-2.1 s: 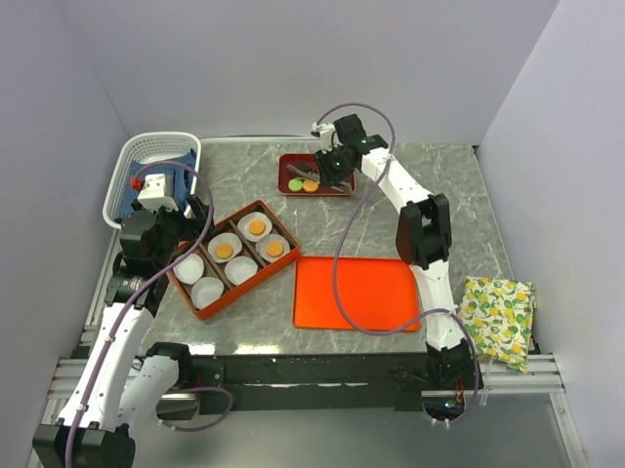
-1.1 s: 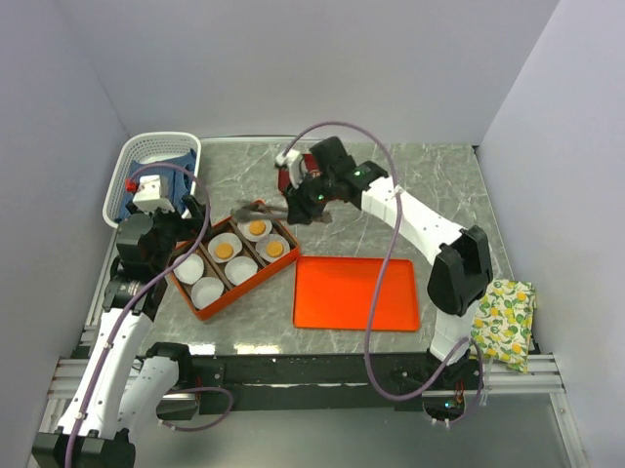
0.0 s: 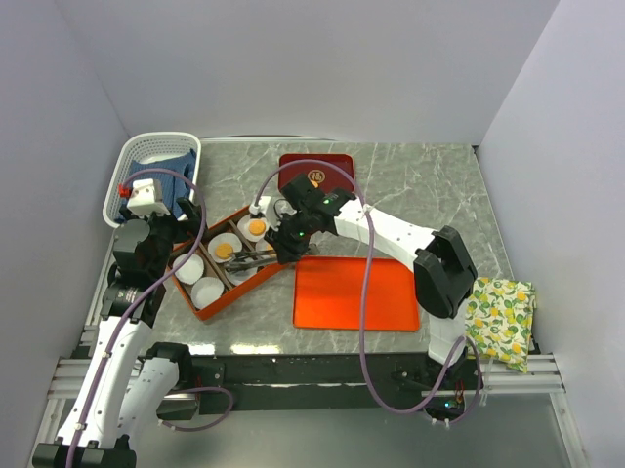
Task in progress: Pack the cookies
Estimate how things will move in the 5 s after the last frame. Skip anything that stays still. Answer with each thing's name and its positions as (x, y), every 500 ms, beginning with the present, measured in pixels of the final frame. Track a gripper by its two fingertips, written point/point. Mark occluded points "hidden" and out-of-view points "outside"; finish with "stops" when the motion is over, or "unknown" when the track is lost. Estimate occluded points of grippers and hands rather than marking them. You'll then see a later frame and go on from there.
metal tongs: (264, 257) (265, 258) (264, 259) (264, 254) (280, 229) (327, 181) (337, 183) (334, 183) (331, 188) stops
robot's right gripper: (281, 262)/(284, 252) (281, 264)/(285, 252) (280, 265)/(285, 252) (281, 260)/(284, 248) (292, 234)/(297, 224) (340, 190)/(348, 183) (346, 196)/(355, 190) (343, 191)/(353, 186) (341, 194)/(351, 188) stops

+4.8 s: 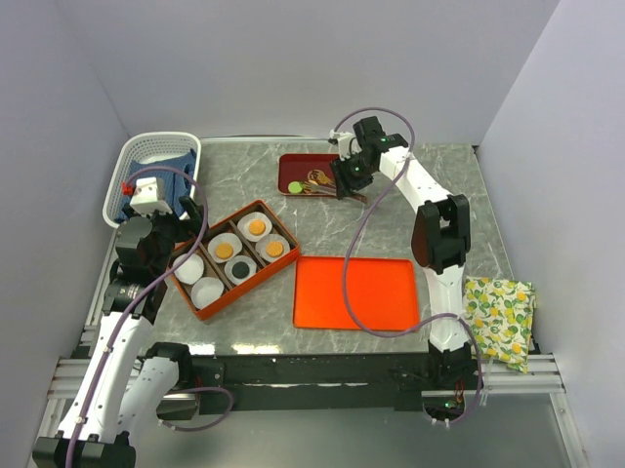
metal tongs: (330, 190) (332, 189) (339, 187) (342, 179) (345, 174) (345, 173) (343, 172) (340, 171) (336, 171) stops
orange round cookie: (311, 186) (312, 185) (316, 182) (323, 177) (325, 167) (322, 162) (318, 161) stops
robot's right gripper: (338, 199)/(349, 193) (340, 198)/(350, 193) (346, 196)/(356, 191) (348, 191)/(358, 187) (351, 177)/(362, 172) (350, 182)/(361, 177) (348, 180)/(360, 175) (343, 178)/(355, 172) (338, 183)/(349, 178) stops

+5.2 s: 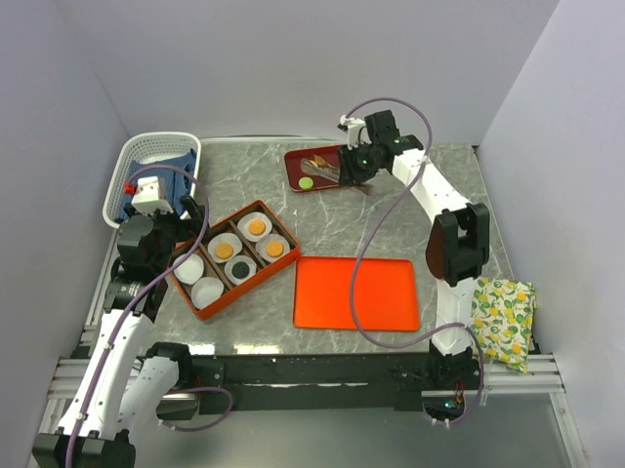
metal tongs: (332, 174) (280, 197) (237, 237) (217, 254) (218, 256) (220, 262) (219, 262) (218, 261) (220, 250) (223, 237) (260, 206)
orange round cookie: (313, 162) (247, 187) (201, 234) (182, 255) (186, 258) (191, 266) (191, 268) stops
robot's left gripper: (169, 209)/(204, 205) (160, 210)/(197, 204) (145, 212)/(183, 203) stops
robot's right gripper: (339, 184)/(348, 180) (289, 206)/(295, 198) (243, 251)/(246, 241) (232, 258)/(236, 248) (232, 260)/(235, 250) (232, 268)/(236, 256) (231, 269)/(236, 256) (230, 267)/(235, 253) (230, 262)/(235, 247) (232, 249)/(237, 234) (269, 214)/(277, 201)

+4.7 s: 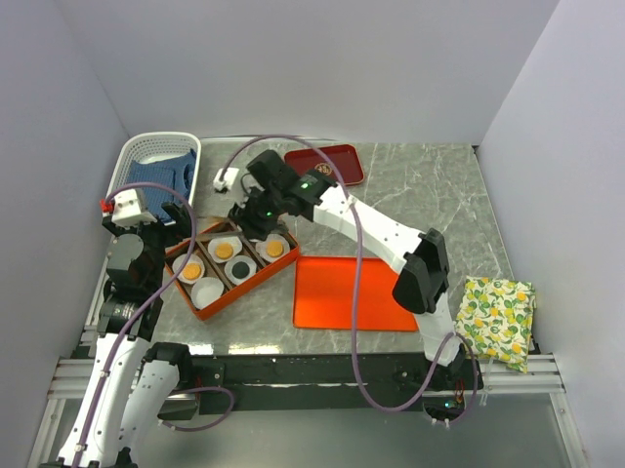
metal tongs: (235, 227) (281, 188) (306, 183) (321, 181) (321, 184) (321, 184) (324, 183) (327, 181) (324, 171) (289, 193) (245, 251)
green round cookie: hidden hidden hidden (306, 182) (306, 182) (306, 182) (308, 180) (311, 178) (306, 165) (258, 187) (209, 258)
robot's right gripper: (247, 237)/(252, 222) (292, 199)/(301, 188) (327, 181)/(338, 172) (330, 196)/(340, 189) (331, 192)/(342, 185) (330, 194)/(341, 187) (332, 192)/(340, 187) (334, 189)/(342, 184) (334, 180)/(342, 175) (307, 194)/(314, 187) (255, 258)/(257, 248)

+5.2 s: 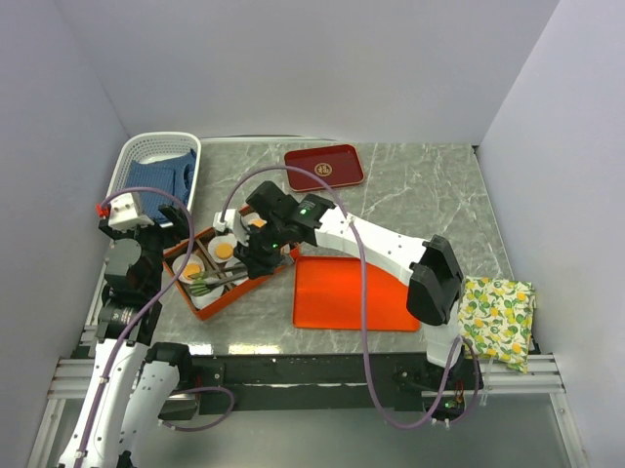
metal tongs: (231, 275) (232, 275) (232, 275) (237, 267) (245, 251) (253, 236) (297, 204) (410, 193) (453, 197) (455, 210) (450, 217)
robot's left gripper: (144, 213)/(181, 203) (144, 213)/(181, 203) (144, 213)/(182, 203) (144, 213)/(182, 203) (144, 213)/(182, 203) (144, 213)/(182, 203) (143, 211)/(180, 202) (159, 210)/(196, 204) (173, 211)/(208, 208) (183, 212)/(216, 212) (192, 213)/(225, 215)
robot's right gripper: (251, 276)/(252, 265) (252, 280)/(254, 270) (249, 279)/(251, 268) (250, 281)/(252, 266) (247, 279)/(250, 263) (251, 266)/(253, 250) (309, 212)/(316, 199) (420, 200)/(435, 199) (449, 208)/(464, 211) (449, 220)/(464, 222) (444, 225)/(474, 229)

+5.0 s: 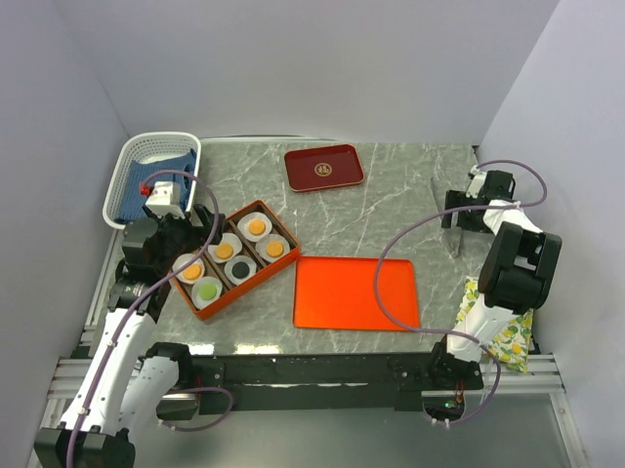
orange rectangular lid: (356, 293) (356, 293) (356, 293) (356, 293) (356, 293) (354, 290) (335, 274) (324, 249) (317, 248) (316, 256) (318, 263)
robot's left gripper: (191, 213)/(223, 214) (230, 223)/(259, 234) (296, 279)/(316, 306) (336, 301)/(341, 326) (339, 312)/(343, 334) (339, 324)/(339, 325) (338, 308)/(338, 308) (322, 271)/(322, 271) (304, 263)/(304, 263) (298, 270)/(298, 270) (296, 272)/(296, 272)
robot's right gripper: (444, 225)/(473, 229) (470, 192)/(505, 196) (430, 217)/(459, 209) (425, 221)/(451, 212) (425, 222)/(450, 214) (424, 223)/(450, 215) (425, 223)/(450, 215) (420, 227)/(444, 217) (389, 255)/(400, 224) (369, 241)/(371, 205) (358, 255)/(355, 229)

